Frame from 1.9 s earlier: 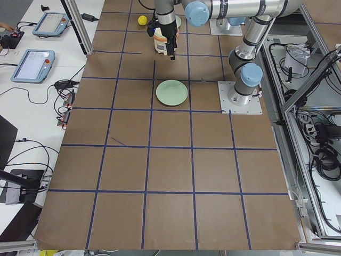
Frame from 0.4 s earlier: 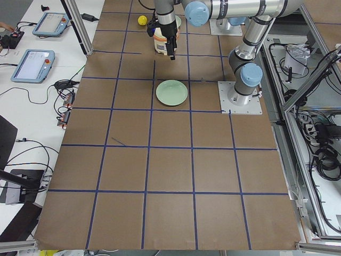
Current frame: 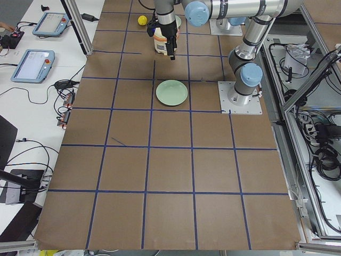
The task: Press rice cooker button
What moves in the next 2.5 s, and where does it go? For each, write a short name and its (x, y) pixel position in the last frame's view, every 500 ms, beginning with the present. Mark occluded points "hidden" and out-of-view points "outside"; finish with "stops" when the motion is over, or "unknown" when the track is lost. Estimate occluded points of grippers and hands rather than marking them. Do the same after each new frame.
white rice cooker lid: (166, 31) (166, 28) (166, 23) (167, 17) stops

